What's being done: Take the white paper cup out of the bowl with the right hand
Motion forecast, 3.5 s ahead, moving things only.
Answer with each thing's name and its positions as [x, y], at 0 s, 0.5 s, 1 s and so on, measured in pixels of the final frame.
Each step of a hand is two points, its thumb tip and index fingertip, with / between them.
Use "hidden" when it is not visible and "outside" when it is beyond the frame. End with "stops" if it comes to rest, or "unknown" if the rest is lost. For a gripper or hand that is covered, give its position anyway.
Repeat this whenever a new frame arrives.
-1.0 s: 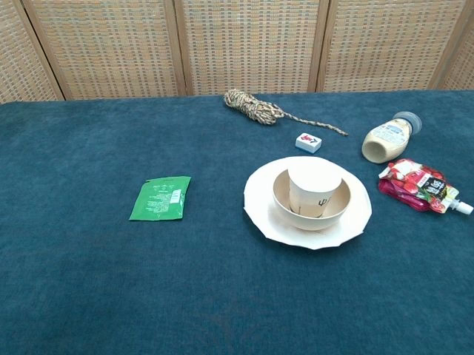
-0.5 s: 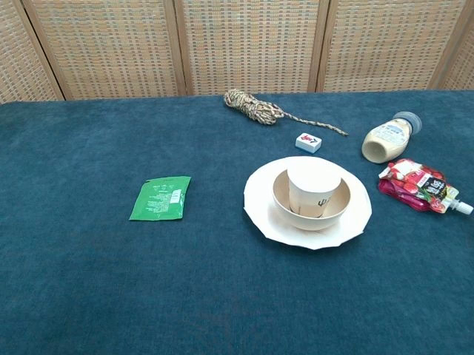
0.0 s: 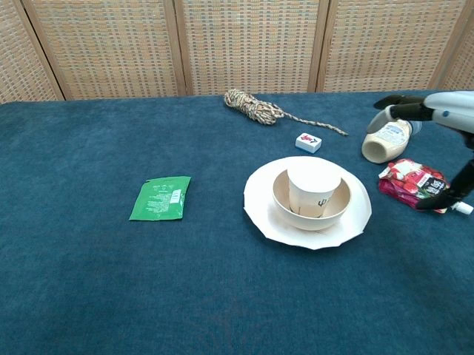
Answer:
white paper cup: [313, 189] [313, 189] [313, 189] [310, 190] [330, 139] [428, 150] [465, 194] [472, 210]
right robot hand: [417, 206]/[369, 131] [343, 206]/[307, 146] [324, 201]/[295, 149] [314, 202]/[301, 163] [336, 149]/[324, 109] [439, 158]/[429, 120] [471, 202]/[465, 163] outside

